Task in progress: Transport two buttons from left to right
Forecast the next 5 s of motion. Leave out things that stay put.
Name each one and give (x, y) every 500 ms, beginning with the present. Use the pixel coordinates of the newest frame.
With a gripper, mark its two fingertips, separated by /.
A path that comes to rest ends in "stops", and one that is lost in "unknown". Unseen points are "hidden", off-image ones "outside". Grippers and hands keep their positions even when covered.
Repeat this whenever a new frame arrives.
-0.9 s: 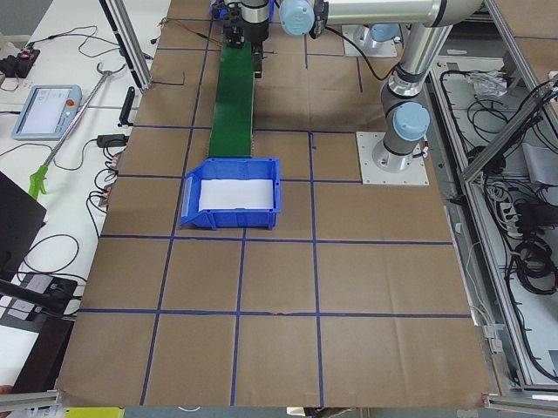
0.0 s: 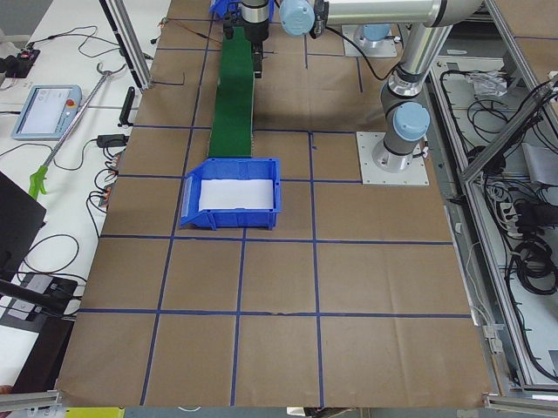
robot's right gripper: outside outside outside outside (244, 0)/outside (243, 3)/outside (242, 4)/outside outside outside outside outside

